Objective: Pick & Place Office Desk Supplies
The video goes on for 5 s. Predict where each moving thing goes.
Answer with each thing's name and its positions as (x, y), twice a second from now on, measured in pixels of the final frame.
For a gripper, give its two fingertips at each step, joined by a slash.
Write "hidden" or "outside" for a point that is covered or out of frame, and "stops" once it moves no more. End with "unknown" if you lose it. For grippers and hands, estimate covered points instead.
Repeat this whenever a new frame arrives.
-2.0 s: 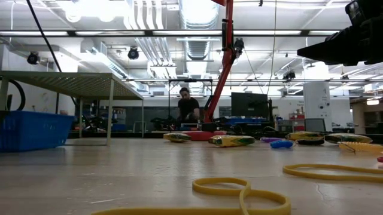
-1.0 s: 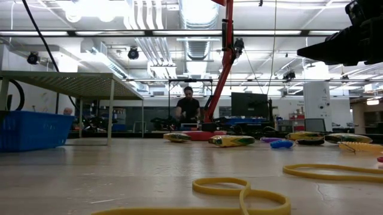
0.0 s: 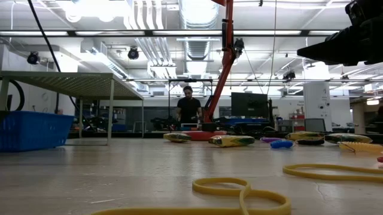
large yellow rubber band: (200, 201) (200, 201) (200, 201) (200, 201) (200, 201) (200, 201) (195, 201) (182, 201) (178, 193) (181, 186) (189, 180)
robot's left gripper: outside outside outside outside (113, 17)/outside (139, 57)/(47, 46) (227, 158)/(191, 176) (214, 187)/(181, 210) (201, 198)/(185, 209) (194, 203)/(194, 203) (200, 150)/(200, 150)

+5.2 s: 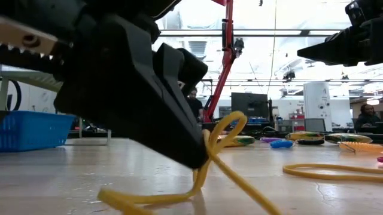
large yellow rubber band: (191, 178) (174, 123) (128, 64) (70, 30) (4, 7) hidden hidden hidden hidden hidden hidden
robot's left gripper: (196, 149)/(195, 149) (175, 75)/(175, 75) (123, 44)/(123, 44) (96, 6)/(96, 6) outside outside outside outside outside outside outside

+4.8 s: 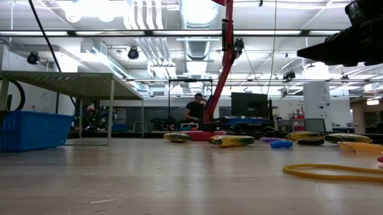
robot's left gripper: outside outside outside outside outside outside outside (137, 4)/outside stops
robot's right gripper: (297, 54)/(297, 54) (297, 54)/(297, 54) (297, 54)/(297, 54) (297, 54)/(297, 54) (297, 54)/(297, 54) (297, 54)/(297, 54) (297, 54)/(297, 54) (297, 54)/(297, 54) (296, 48)/(296, 48) outside outside

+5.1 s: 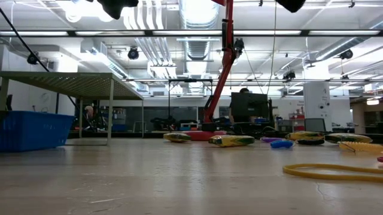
large yellow rubber band: (340, 173) (340, 173) (340, 173) (340, 173) (340, 173) (340, 173) (340, 172) (340, 171) (334, 169) (317, 159) (246, 138)
robot's right gripper: outside (283, 68)/(283, 68) (308, 116)/(308, 116) (311, 121)/(313, 122) (319, 123)/(328, 127) (334, 149)/(340, 149) (347, 173)/(353, 171) (350, 174)/(351, 173) (337, 171)/(337, 171) (267, 133)/(267, 133) (190, 85)/(190, 85)

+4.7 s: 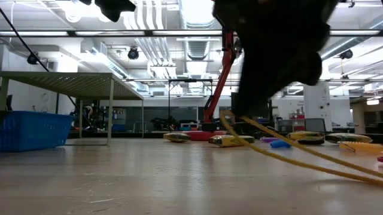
large yellow rubber band: (296, 152) (212, 128) (109, 110) (60, 130) (20, 151) (18, 168) (20, 174) stops
robot's right gripper: (234, 114)/(234, 114) (165, 66)/(165, 66) (87, 43)/(87, 43) (28, 66)/(28, 66) outside outside outside outside/(23, 87) (107, 16)/(126, 38) outside/(273, 20) (294, 16)/(310, 41)

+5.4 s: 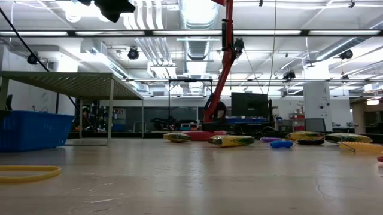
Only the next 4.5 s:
robot's left gripper: (133, 10)/(126, 3) (133, 11)/(126, 4) (133, 11)/(126, 4) (133, 11)/(126, 4) (103, 15)/(90, 2) (69, 44)/(49, 33) (76, 97)/(56, 92) (15, 93)/outside (8, 106)/outside (1, 158)/outside

